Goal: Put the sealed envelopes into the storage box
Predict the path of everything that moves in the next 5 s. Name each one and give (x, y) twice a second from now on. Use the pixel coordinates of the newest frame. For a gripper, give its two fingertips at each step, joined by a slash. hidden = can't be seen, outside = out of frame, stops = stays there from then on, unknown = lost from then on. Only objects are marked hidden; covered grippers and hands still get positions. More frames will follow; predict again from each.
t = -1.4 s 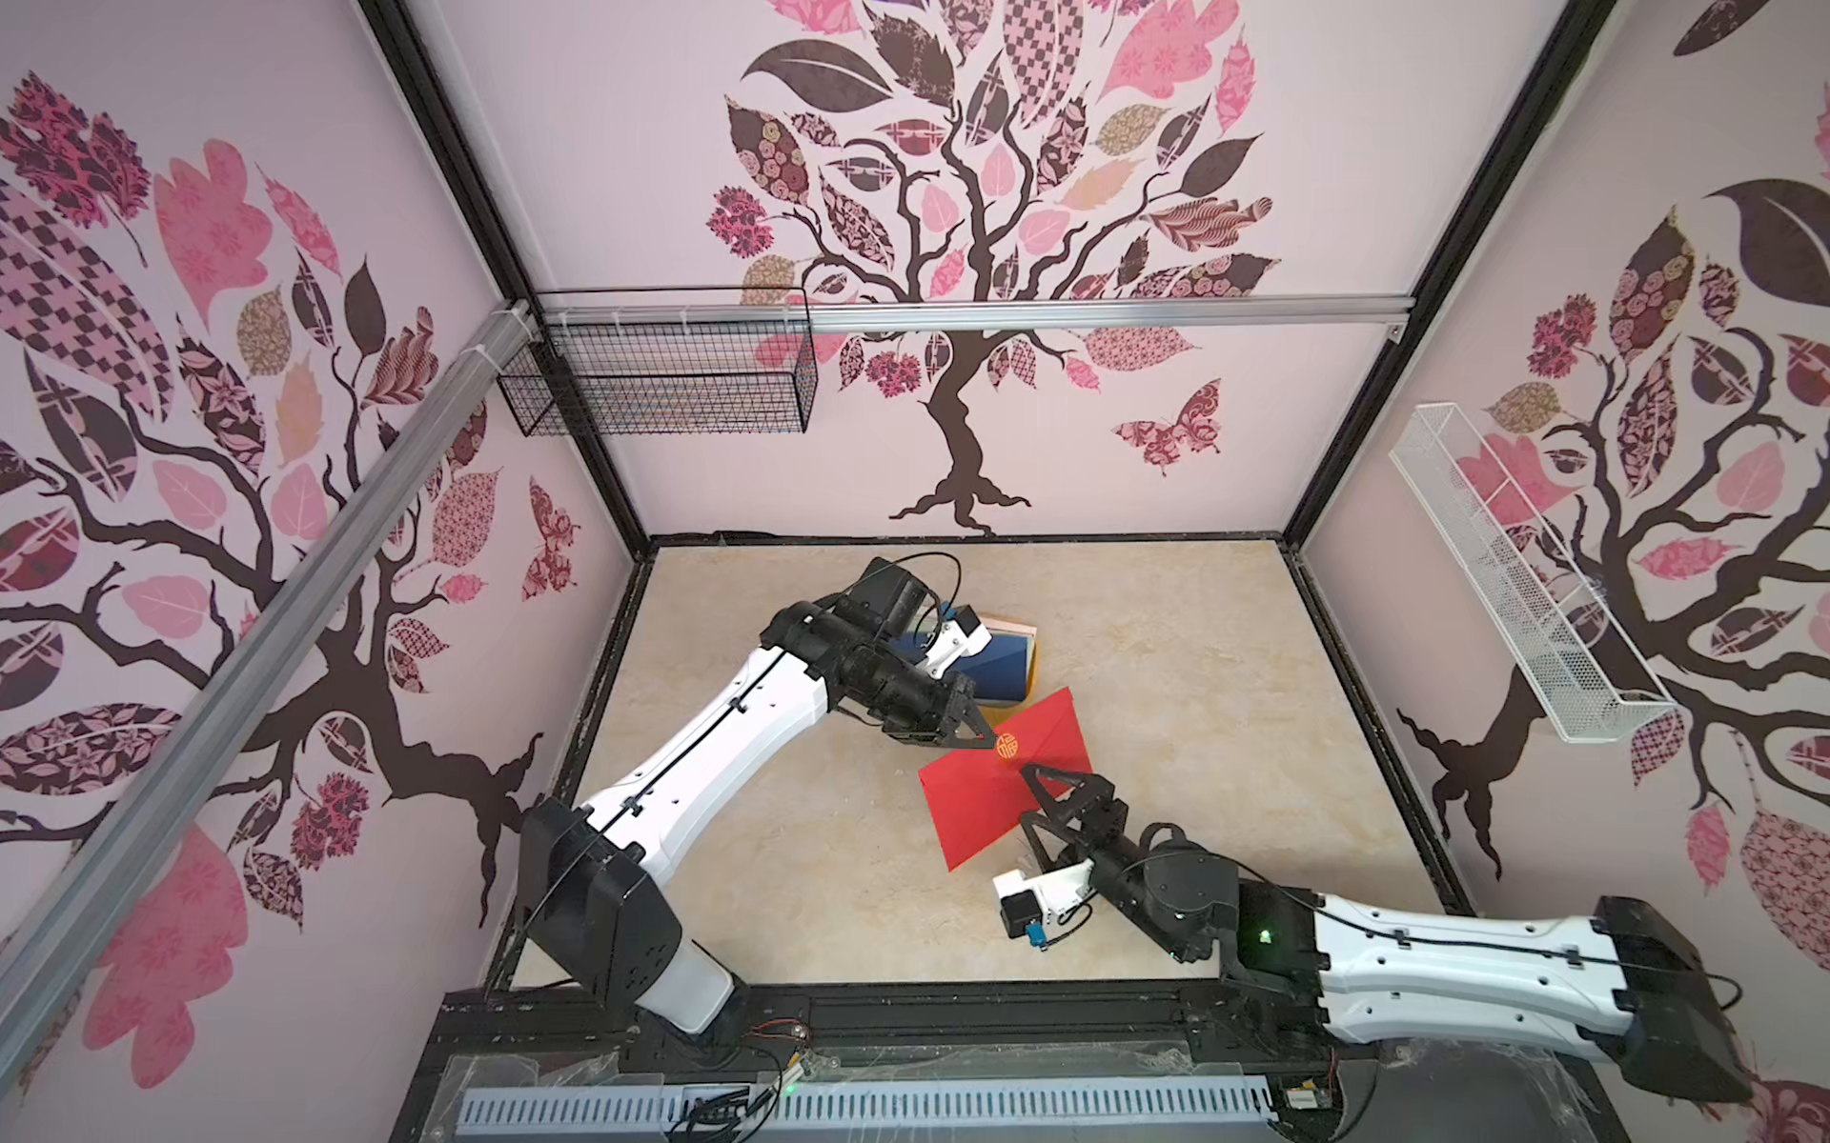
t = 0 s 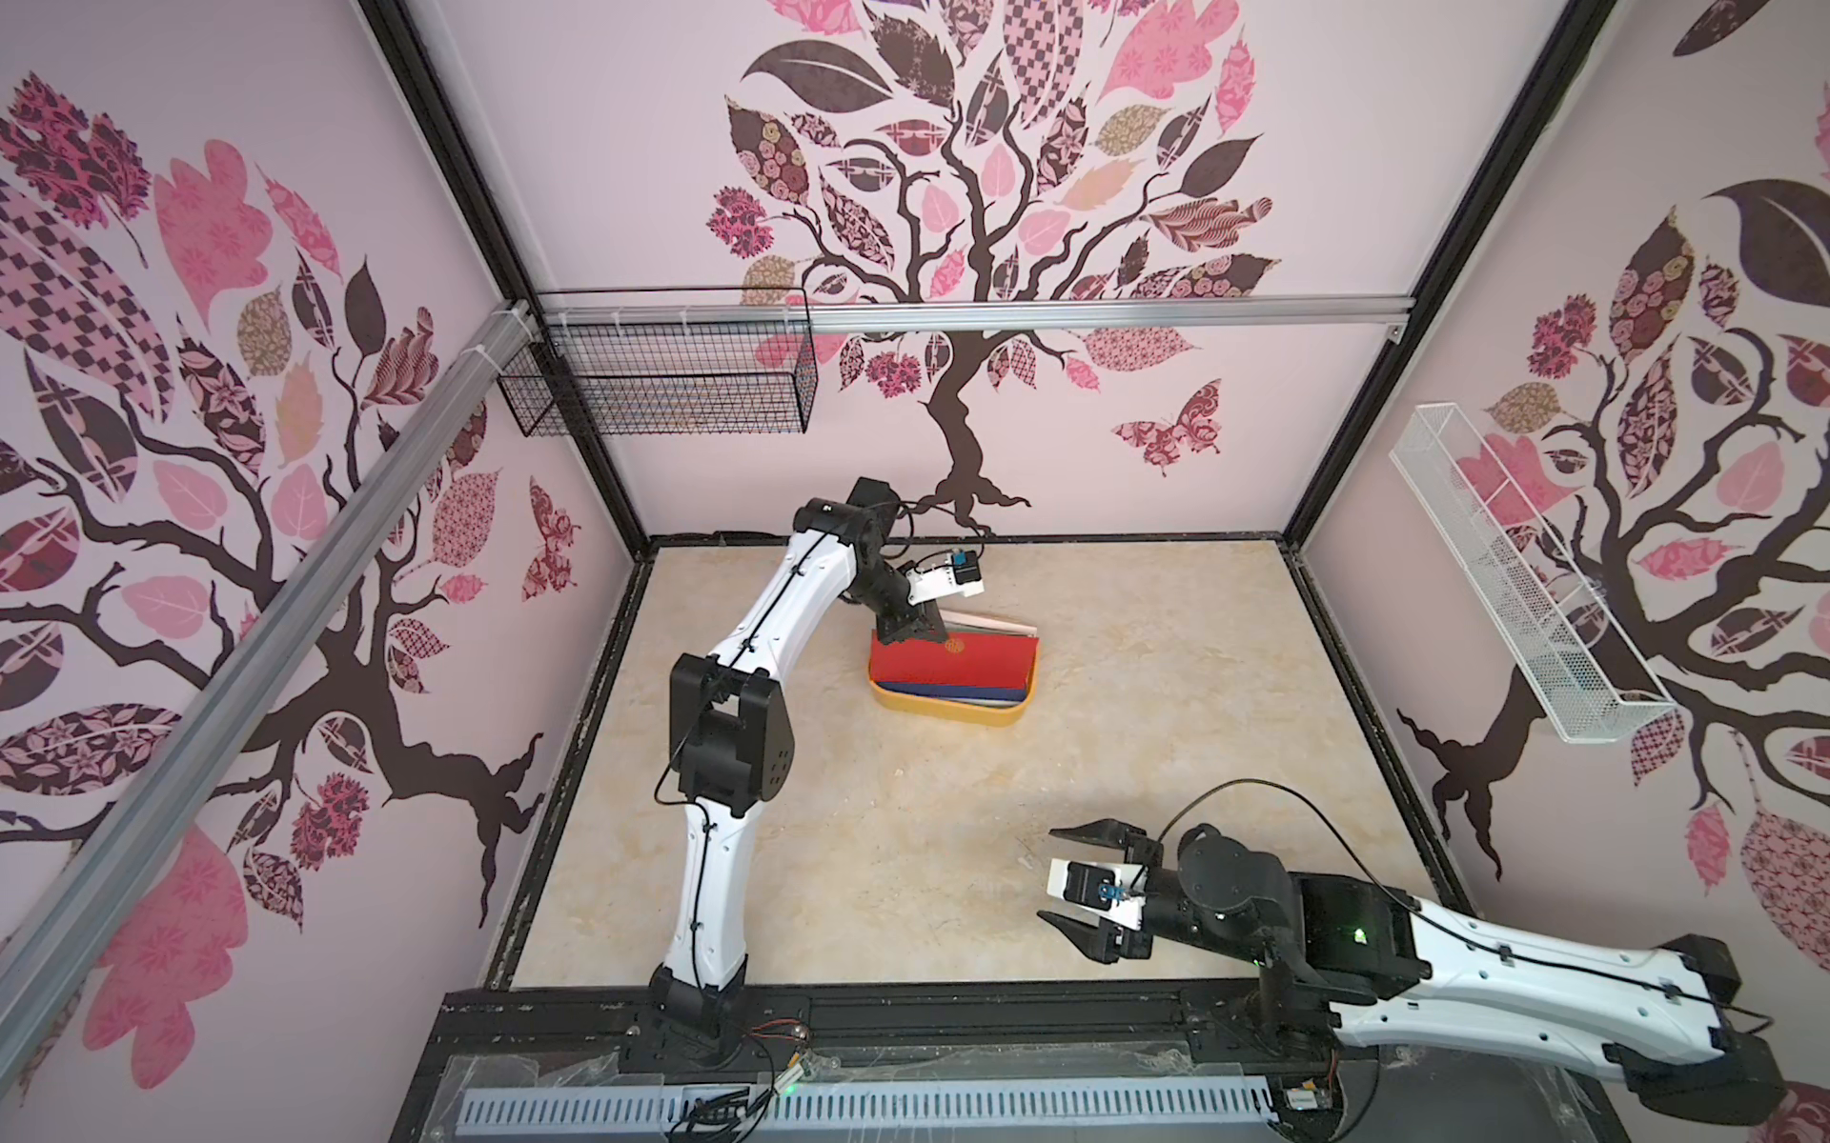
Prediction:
robot's left gripper: (937, 632)/(937, 633) (943, 633)/(943, 635) (947, 630)/(947, 633) (936, 618)/(940, 639) (846, 530)/(879, 559) (695, 674)/(753, 666) (671, 663)/(727, 650) (753, 627)/(815, 639) (659, 641)/(732, 631) (652, 703)/(723, 685) (686, 696)/(755, 683)
robot's right gripper: (1039, 914)/(1051, 836) (1035, 917)/(1046, 840) (1033, 917)/(1045, 840) (1033, 918)/(1045, 841) (1065, 778)/(1120, 729) (1148, 672)/(1222, 672) (1207, 684)/(1276, 702) (1183, 666)/(1251, 677) stops

